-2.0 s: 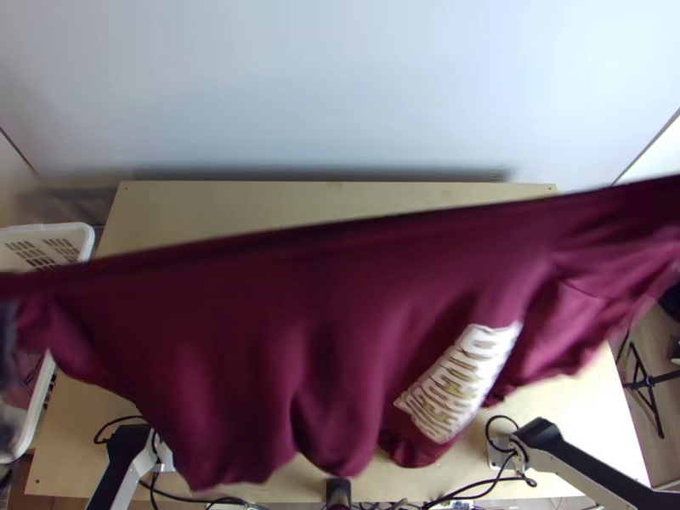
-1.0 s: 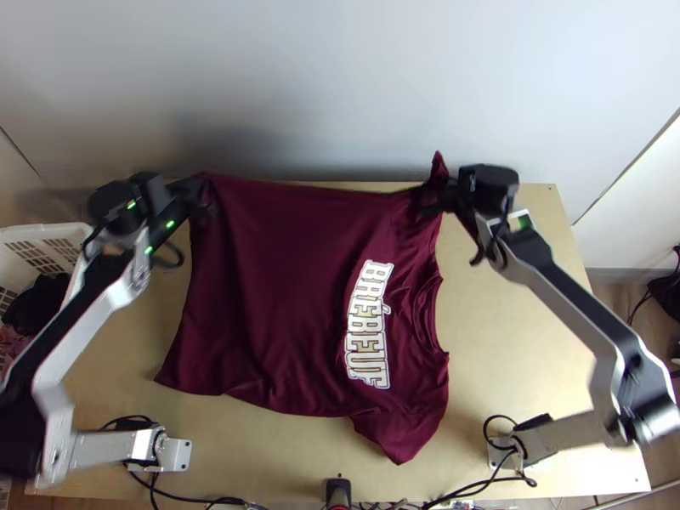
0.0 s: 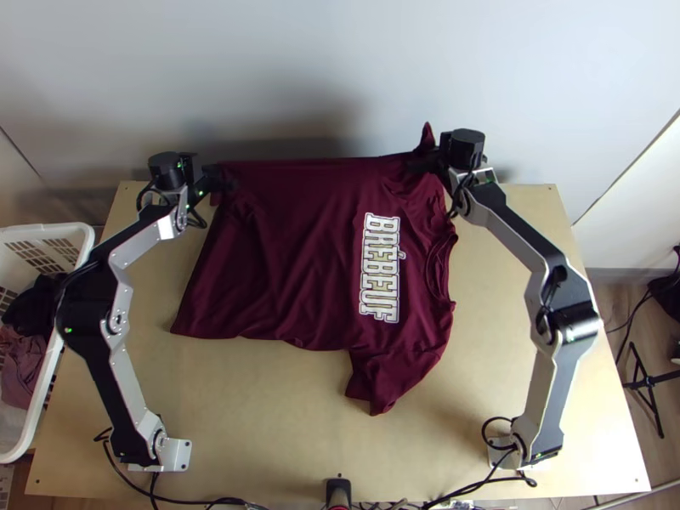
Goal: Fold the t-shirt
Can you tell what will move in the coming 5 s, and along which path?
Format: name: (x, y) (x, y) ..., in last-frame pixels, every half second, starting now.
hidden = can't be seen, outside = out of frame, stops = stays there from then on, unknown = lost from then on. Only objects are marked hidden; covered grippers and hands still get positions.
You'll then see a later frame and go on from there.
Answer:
maroon t-shirt: (324, 264) (324, 276) (324, 281) (324, 286) stops
robot's left gripper: (212, 168) (209, 192) (217, 226) (196, 233) (170, 282) (163, 318) (171, 333) (170, 328) (171, 326) (173, 325) (178, 323)
robot's right gripper: (438, 149) (446, 185) (439, 231) (429, 254) (440, 290) (448, 321) (445, 342) (432, 371) (409, 396) (394, 403) (380, 398)

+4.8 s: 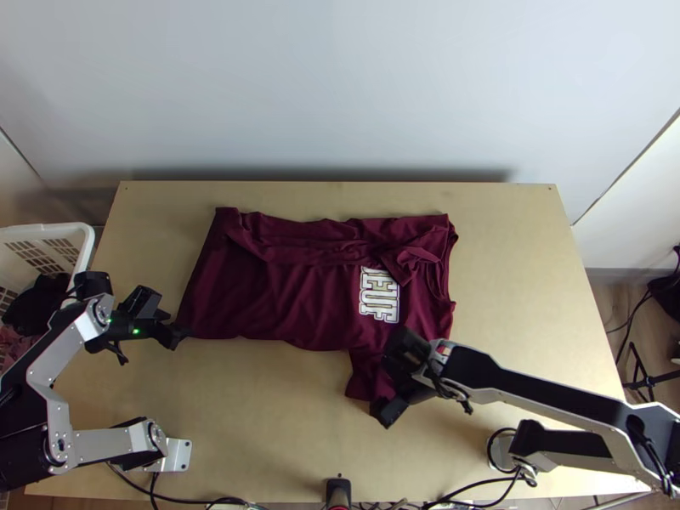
maroon t-shirt: (324, 290) (324, 288) (325, 280) (326, 267) (328, 261) (332, 258) stops
robot's left gripper: (175, 324) (183, 324) (177, 315) (172, 278) (177, 226) (196, 224) (210, 232) (201, 230) (198, 240) (213, 242) (215, 241)
robot's right gripper: (385, 400) (376, 389) (372, 377) (379, 305) (406, 249) (421, 240) (427, 246) (427, 259) (442, 259) (446, 257) (447, 253)

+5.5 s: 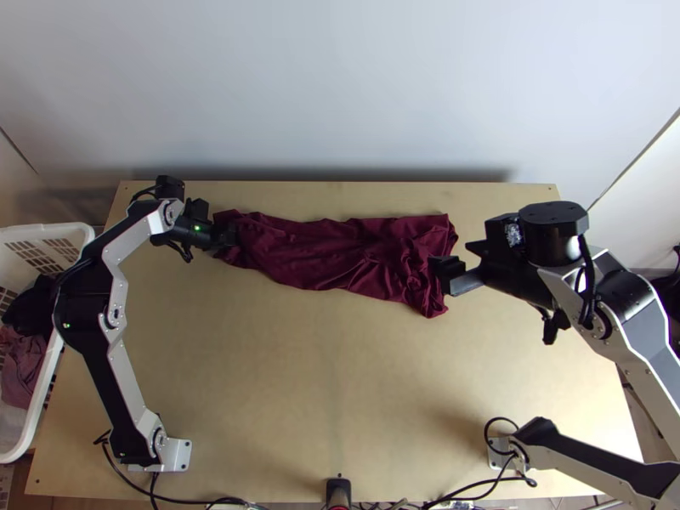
maroon t-shirt: (342, 257) (334, 256) (318, 259) (328, 259) (353, 260) (362, 262) stops
robot's left gripper: (231, 243) (193, 242) (161, 262) (207, 226) (317, 229) (387, 260) (394, 244) (333, 197) (260, 242) (270, 269) (291, 265)
robot's right gripper: (452, 255) (454, 253) (449, 249) (453, 254) (462, 261) (478, 278) (478, 294) (465, 310) (444, 314) (437, 313) (444, 307)

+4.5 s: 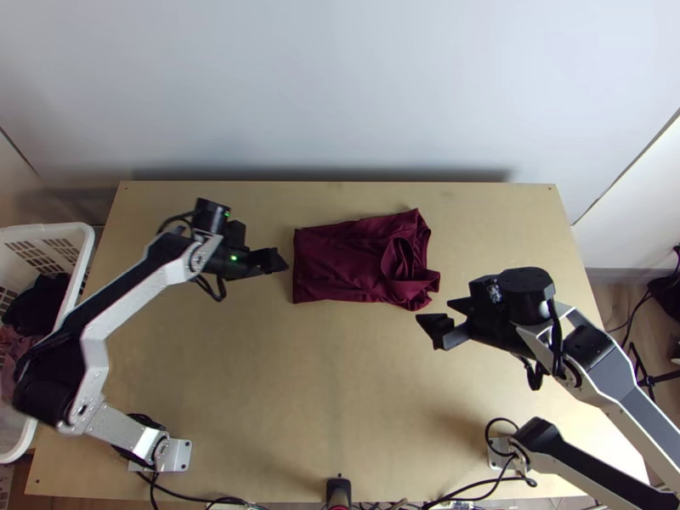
maroon t-shirt: (365, 262) (365, 262) (368, 262) (370, 262) (360, 261) (342, 251) (351, 230) (361, 217) (373, 242) (363, 259) (335, 264)
robot's left gripper: (270, 269) (291, 265) (309, 260) (326, 268) (316, 263) (293, 233) (317, 178) (357, 169) (400, 196) (323, 235) (281, 262)
robot's right gripper: (437, 313) (444, 307) (447, 301) (453, 300) (453, 308) (449, 310) (449, 308) (453, 314) (458, 321) (451, 317) (436, 320)

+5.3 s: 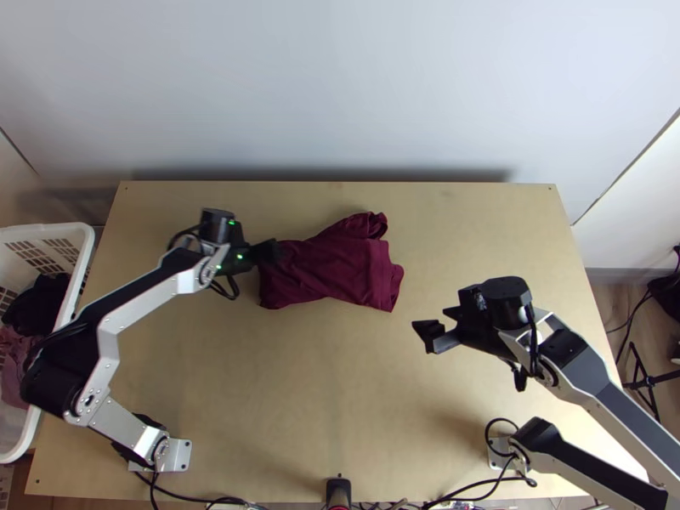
maroon t-shirt: (333, 265) (331, 265) (330, 265) (330, 265) (325, 260) (325, 257) (330, 256) (351, 253) (415, 238) (456, 231) (489, 227)
robot's left gripper: (267, 256) (226, 253) (182, 252) (156, 255) (148, 249) (141, 247) (140, 248) (143, 252) (143, 254) (147, 257) (147, 265)
robot's right gripper: (433, 320) (401, 317) (375, 303) (359, 294) (355, 280) (353, 263) (362, 258) (396, 244) (468, 218) (540, 217) (590, 216)

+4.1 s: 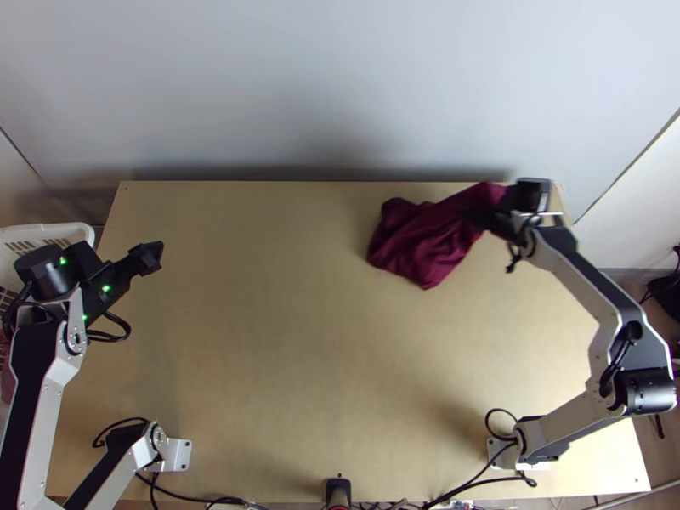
maroon t-shirt: (429, 235) (462, 231) (495, 226) (528, 222) stops
robot's left gripper: (144, 254) (147, 258) (148, 267) (145, 276) (144, 280) (146, 284) (157, 302) (140, 295) (138, 303) (156, 316) (150, 322)
robot's right gripper: (484, 215) (554, 218) (594, 215) (553, 202) (529, 216) (542, 235) (542, 297) (577, 321) (558, 305) (531, 317) (535, 321)

